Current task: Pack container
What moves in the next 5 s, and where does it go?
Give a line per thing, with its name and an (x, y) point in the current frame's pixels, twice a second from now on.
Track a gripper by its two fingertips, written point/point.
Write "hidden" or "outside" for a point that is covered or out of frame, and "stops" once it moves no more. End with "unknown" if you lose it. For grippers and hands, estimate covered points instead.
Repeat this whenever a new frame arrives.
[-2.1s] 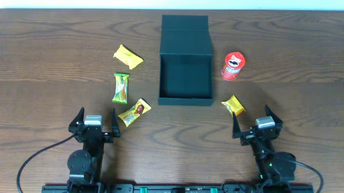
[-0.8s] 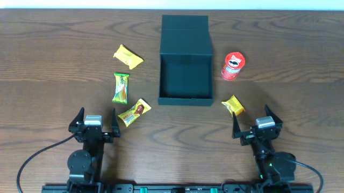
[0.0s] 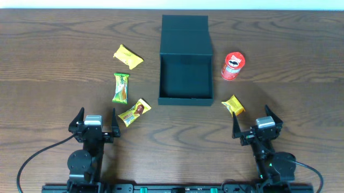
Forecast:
left gripper: (83, 108)/(114, 108) (91, 102)/(123, 108) (60, 95)/(103, 106) (69, 79)/(113, 84) (79, 63)/(124, 63) (87, 54)/(130, 53) (90, 51)/(132, 50) stops
right gripper: (234, 113)/(266, 105) (234, 111)/(267, 103) (248, 109)/(291, 97) (248, 83)/(290, 83) (247, 56)/(288, 70) (241, 51)/(278, 69) (232, 49)/(264, 67) (226, 49)/(255, 66) (224, 50)/(252, 67) (225, 53)/(248, 69) (225, 53)/(244, 67)

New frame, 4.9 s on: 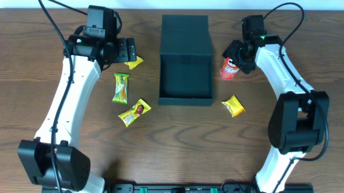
red Pringles can: (231, 66) (224, 62) (207, 51) (188, 52) (171, 55) (168, 60) (164, 65) stops
right gripper: (226, 54)/(245, 68) (223, 48)/(239, 63) (211, 37)/(226, 54) (195, 38)/(209, 54) (176, 41)/(191, 56) (174, 45)/(188, 57) (173, 49)/(185, 59) (171, 52)/(184, 61) (170, 55)/(185, 63) (170, 58)/(186, 64) (173, 58)/(187, 65)

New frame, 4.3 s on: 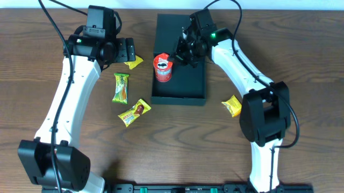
red Pringles can: (163, 67) (165, 67) (167, 67) (172, 66) (180, 70) (182, 71) (182, 71) (182, 71) (185, 72) hidden (193, 71)
right gripper: (169, 57)/(185, 64) (172, 58)/(186, 65) (175, 59)/(187, 65) (180, 61)/(193, 66) (188, 55)/(205, 61) (170, 65)/(186, 69) (163, 68)/(179, 72) (162, 68)/(178, 73) (164, 72)/(180, 76) (167, 75)/(184, 79) (167, 73)/(185, 77)

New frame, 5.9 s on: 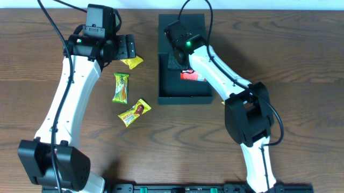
left gripper: (90, 50)/(132, 48) (92, 51)/(133, 48) (94, 53)/(134, 48) (94, 53)/(134, 48) (94, 53)/(134, 48) (100, 57)/(136, 46) (107, 62)/(138, 43) (114, 65)/(139, 42) (119, 65)/(138, 43) (122, 65)/(138, 46) (122, 65)/(136, 48)
right gripper: (170, 65)/(191, 68) (172, 66)/(194, 68) (175, 69)/(198, 70) (182, 75)/(204, 75) (185, 73)/(206, 73) (194, 61)/(221, 64) (202, 49)/(236, 55) (209, 43)/(248, 50) (214, 47)/(252, 53) stops

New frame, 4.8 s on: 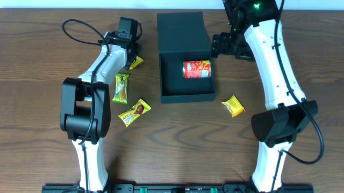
long plain yellow snack packet: (128, 57) (128, 57) (128, 57) (127, 56) (126, 52) (144, 60) (163, 68) (174, 72) (175, 78) (176, 81) (176, 81)
left gripper: (122, 65)/(137, 47) (122, 64)/(136, 49) (124, 65)/(135, 51) (124, 63)/(134, 52) (122, 56)/(135, 46) (139, 59)/(154, 54) (158, 64)/(174, 62) (165, 64)/(184, 64) (156, 60)/(178, 61) (139, 69)/(166, 70) (115, 89)/(148, 88)
right gripper: (214, 47)/(252, 53) (214, 47)/(252, 53) (214, 48)/(252, 54) (214, 48)/(252, 54) (213, 44)/(251, 51) (213, 43)/(251, 49) (213, 41)/(251, 47) (213, 41)/(251, 47) (214, 45)/(251, 49) (217, 56)/(254, 62) (222, 76)/(259, 82)

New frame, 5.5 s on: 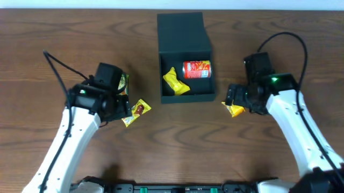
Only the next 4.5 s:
small yellow snack packet: (233, 106) (233, 106) (234, 106) (235, 106) (233, 101) (230, 87) (215, 81) (208, 79) (202, 84) (199, 88)
left gripper: (89, 110)/(128, 107) (96, 112)/(131, 106) (99, 113)/(132, 105) (99, 113)/(132, 105) (99, 113)/(132, 105) (99, 110)/(133, 102) (100, 109)/(133, 100) (100, 108)/(133, 99) (101, 101)/(132, 94) (107, 88)/(136, 86)
right gripper: (228, 96)/(263, 105) (222, 105)/(256, 103) (224, 106)/(251, 102) (228, 105)/(248, 102) (228, 98)/(247, 95) (227, 83)/(247, 81) (212, 77)/(232, 77) (203, 76)/(223, 76) (209, 67)/(232, 70) (219, 50)/(252, 55)

